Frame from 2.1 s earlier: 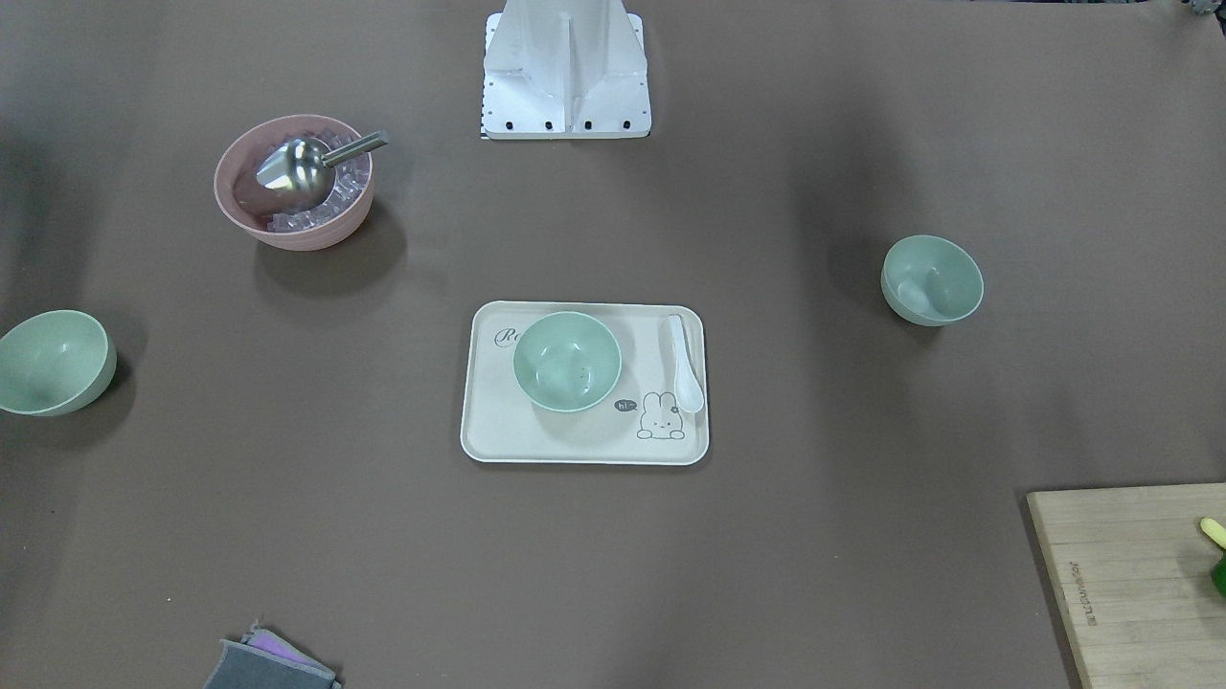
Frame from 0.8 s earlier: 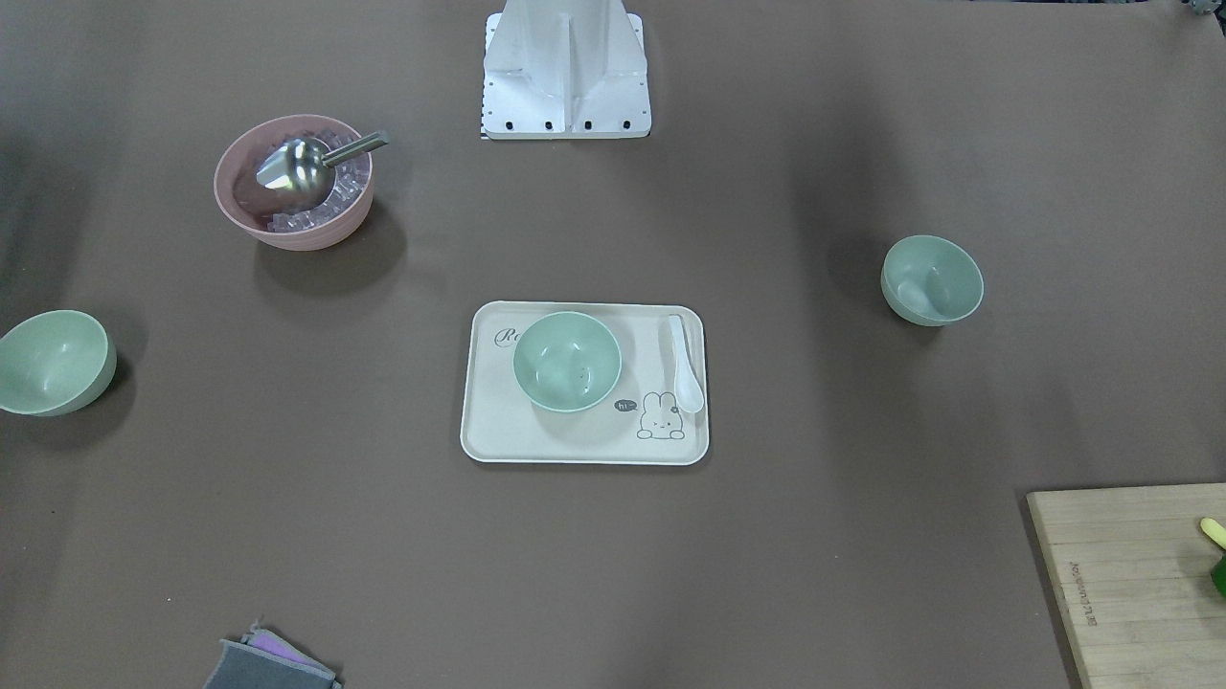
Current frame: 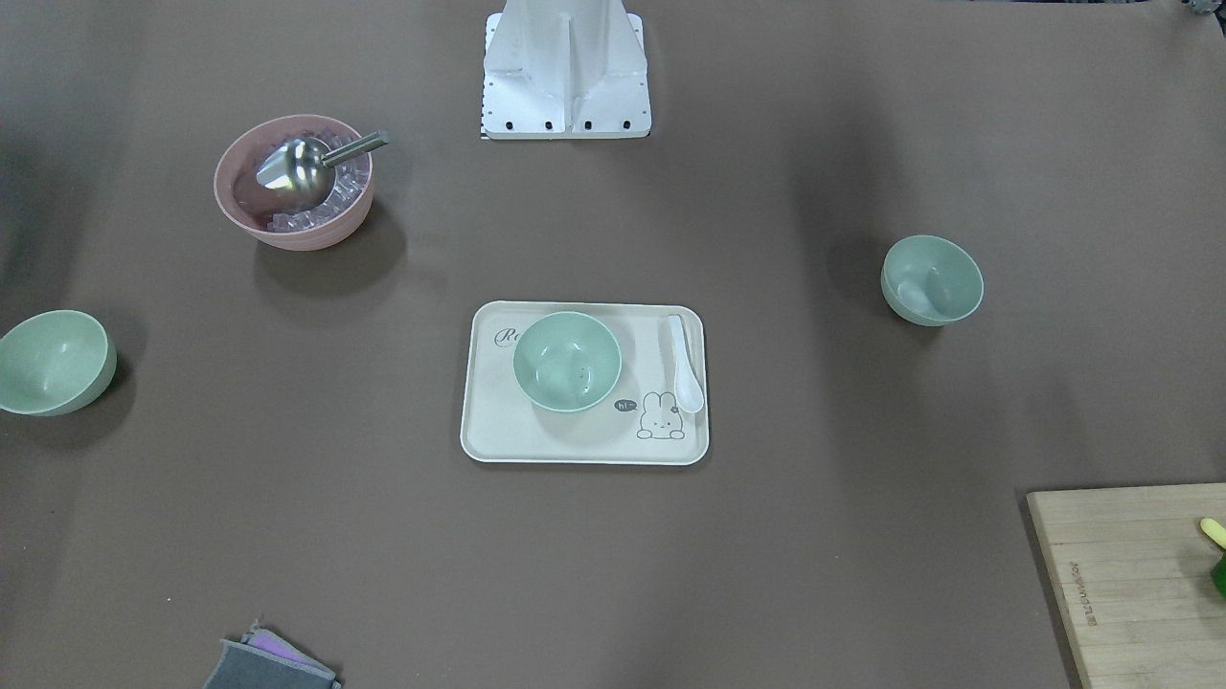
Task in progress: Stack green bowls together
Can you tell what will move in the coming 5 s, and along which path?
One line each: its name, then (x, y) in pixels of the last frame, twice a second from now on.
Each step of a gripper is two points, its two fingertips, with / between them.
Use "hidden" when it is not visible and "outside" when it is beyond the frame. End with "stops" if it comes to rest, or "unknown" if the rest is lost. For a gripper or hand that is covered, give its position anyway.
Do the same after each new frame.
green bowl: (54, 364) (54, 364) (54, 364) (54, 364) (54, 364) (65, 364) (142, 357) (283, 345) (412, 337) (542, 329) (566, 335)
robot's left gripper: outside outside outside outside outside outside/(1216, 184) outside/(1183, 196) (1146, 232)/(1086, 225) (1100, 252)/(1042, 245) (1094, 255)/(1036, 247) (1070, 260)/(1013, 255)
robot's right gripper: outside outside outside (24, 347)/outside (28, 364)/outside (24, 372)/(18, 374) (86, 367)/(83, 367) (338, 337)/(335, 337) (501, 317)/(498, 317) (523, 331)/(520, 330) (527, 334)/(518, 332)

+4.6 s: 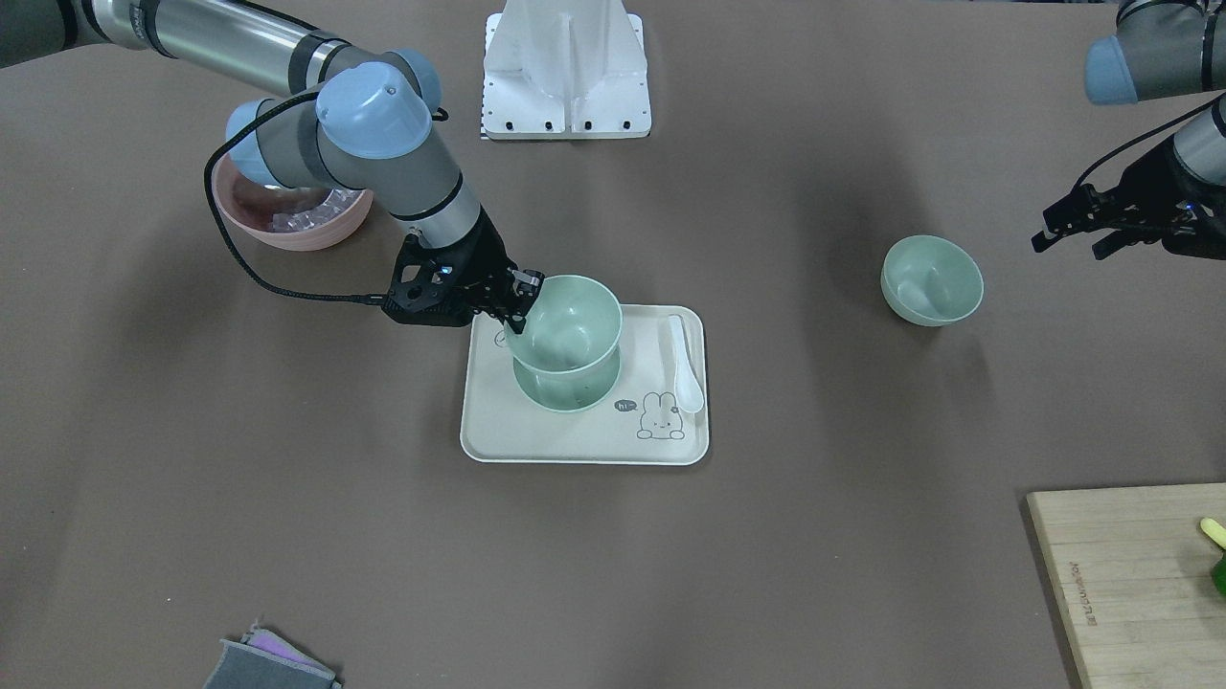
green bowl: (565, 327) (566, 337) (566, 346) (567, 355) stops
green bowl: (931, 279) (931, 279) (931, 279) (931, 279) (833, 283) (729, 286) (636, 290) (600, 300) (564, 309) (564, 329) (567, 350)
robot's left gripper: (1093, 255)/(1036, 247) (1057, 262)/(1000, 258) (1015, 270)/(959, 268) (987, 285)/(936, 284) (943, 295)/(932, 295) (829, 308)/(826, 308) (675, 292)/(672, 292) (625, 307)/(621, 307) (614, 307)/(609, 307) (634, 304)/(582, 305) (711, 283)/(645, 278)
robot's right gripper: (522, 332)/(519, 332) (536, 334)/(512, 330) (529, 341)/(468, 329) (487, 339)/(425, 327) (466, 335)/(405, 323) (373, 338)/(310, 329) (256, 351)/(188, 348) (196, 343)/(127, 342) (188, 343)/(119, 340) (187, 343)/(118, 340) (147, 339)/(76, 338)

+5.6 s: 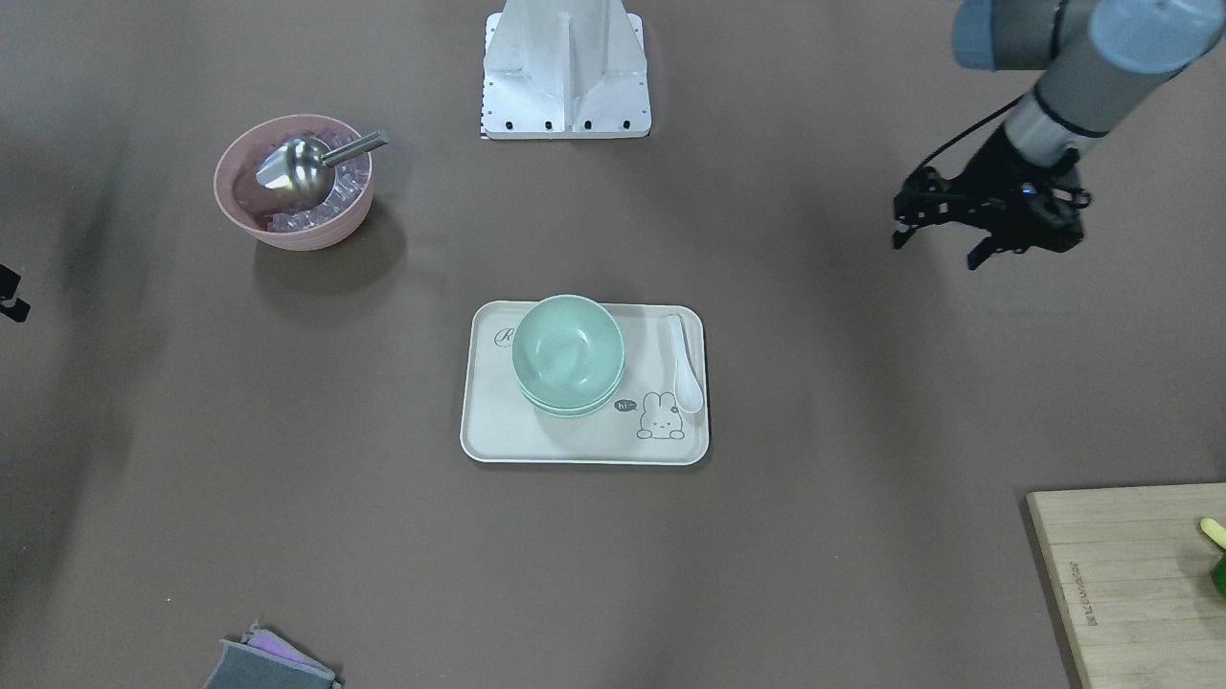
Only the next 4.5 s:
robot's left gripper: (966, 265)/(898, 246) (1203, 236)/(1132, 211) outside/(1218, 196) outside/(1220, 189) outside/(1216, 183) outside/(1216, 185) outside/(1216, 186) outside/(1218, 186) outside/(1218, 189) outside/(1220, 205)
robot's right gripper: (26, 315)/outside outside outside outside outside outside outside outside outside outside

